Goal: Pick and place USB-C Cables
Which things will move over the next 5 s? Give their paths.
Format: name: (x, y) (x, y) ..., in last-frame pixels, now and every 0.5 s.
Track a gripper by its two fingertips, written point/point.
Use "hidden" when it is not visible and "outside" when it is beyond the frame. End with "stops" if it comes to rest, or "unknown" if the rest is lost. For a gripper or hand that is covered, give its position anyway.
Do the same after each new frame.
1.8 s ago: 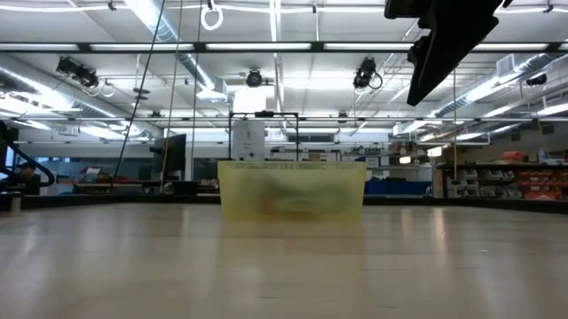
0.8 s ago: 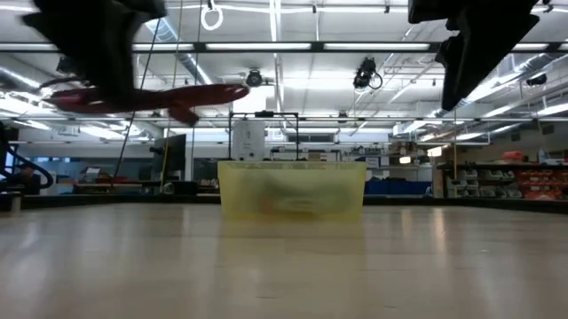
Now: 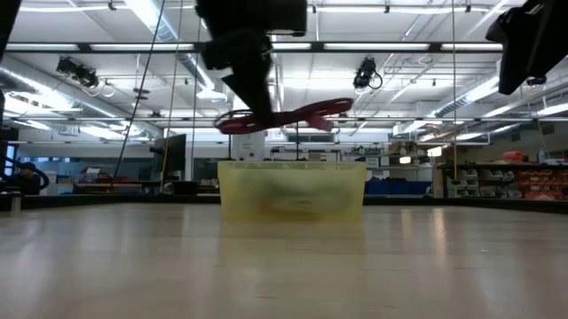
red coiled USB-C cable: (284, 118) (298, 128) (297, 165) (297, 179) (297, 180) (297, 181) (297, 181) (297, 183) (297, 183) (297, 183) (298, 189)
robot's left gripper: (271, 124)/(270, 124) (290, 132)/(290, 132) (286, 168)/(286, 169) (286, 174)/(287, 177) (285, 174)/(285, 178) (300, 137)/(301, 139) (260, 161)/(259, 165) (262, 174)/(261, 177) (285, 152)/(285, 153) (285, 156)/(285, 157) (281, 185)/(281, 186)
robot's right gripper: (532, 81)/(504, 95) (520, 71)/(493, 83) (513, 69)/(486, 81) (514, 69)/(486, 81) (514, 69)/(486, 81) (521, 69)/(492, 82) (521, 68)/(492, 82) (519, 67)/(491, 82) (518, 67)/(491, 82) (517, 63)/(490, 80) (516, 62)/(489, 79)

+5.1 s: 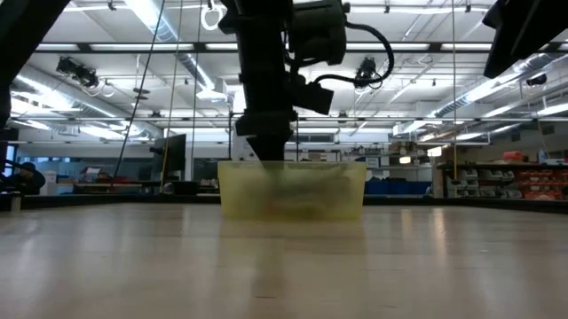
robot's left gripper: (280, 183)/(280, 184) (277, 122)/(277, 123) (214, 119)/(213, 119) (197, 156)/(197, 157) (187, 188)/(187, 188) (194, 188)/(194, 188) (194, 189)/(194, 189) (212, 186)/(212, 186) (224, 182)/(224, 182) stops
robot's right gripper: (516, 62)/(489, 79) (479, 66)/(463, 76) (441, 86)/(440, 84) (425, 127)/(425, 127) (384, 140)/(384, 140) (398, 185)/(398, 185) (384, 204)/(384, 204) (362, 189)/(362, 189) stops

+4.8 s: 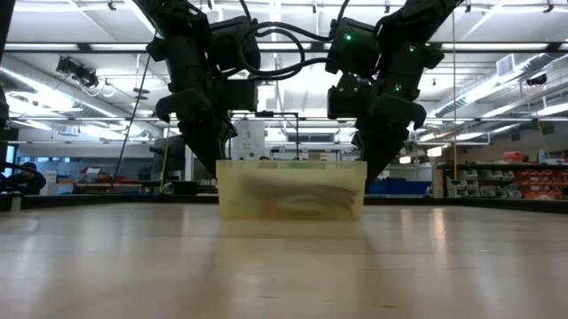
robot's left gripper: (226, 181)/(226, 181) (225, 181)/(225, 181) (223, 182)/(222, 182) (223, 182)/(222, 182) (222, 182)/(221, 182) (222, 182)/(221, 182) (217, 176)/(216, 176) (209, 135)/(208, 135) (227, 83)/(227, 82) (203, 42)/(203, 41) (197, 57)/(197, 57)
robot's right gripper: (359, 187)/(359, 187) (358, 187)/(358, 187) (360, 188)/(360, 188) (360, 188)/(360, 188) (362, 188)/(362, 188) (362, 188)/(362, 188) (370, 191)/(370, 191) (385, 151)/(385, 151) (397, 95)/(397, 95) (408, 60)/(407, 61) (424, 79)/(424, 80)

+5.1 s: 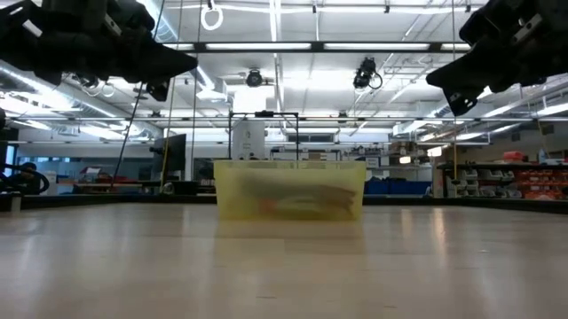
robot's left gripper: (196, 61)/(196, 60) (177, 74)/(177, 74) (165, 75)/(164, 74) (153, 80)/(153, 80) (151, 78)/(151, 77) (150, 71)/(150, 71) (140, 98)/(140, 98) (147, 89)/(147, 89) (147, 107)/(146, 106) (149, 103)/(148, 101) (150, 102)/(148, 100)
robot's right gripper: (427, 79)/(427, 80) (441, 81)/(441, 81) (450, 72)/(450, 72) (453, 81)/(453, 81) (452, 81)/(451, 82) (453, 81)/(453, 81) (454, 90)/(453, 91) (454, 74)/(453, 75) (454, 89)/(453, 90) stops

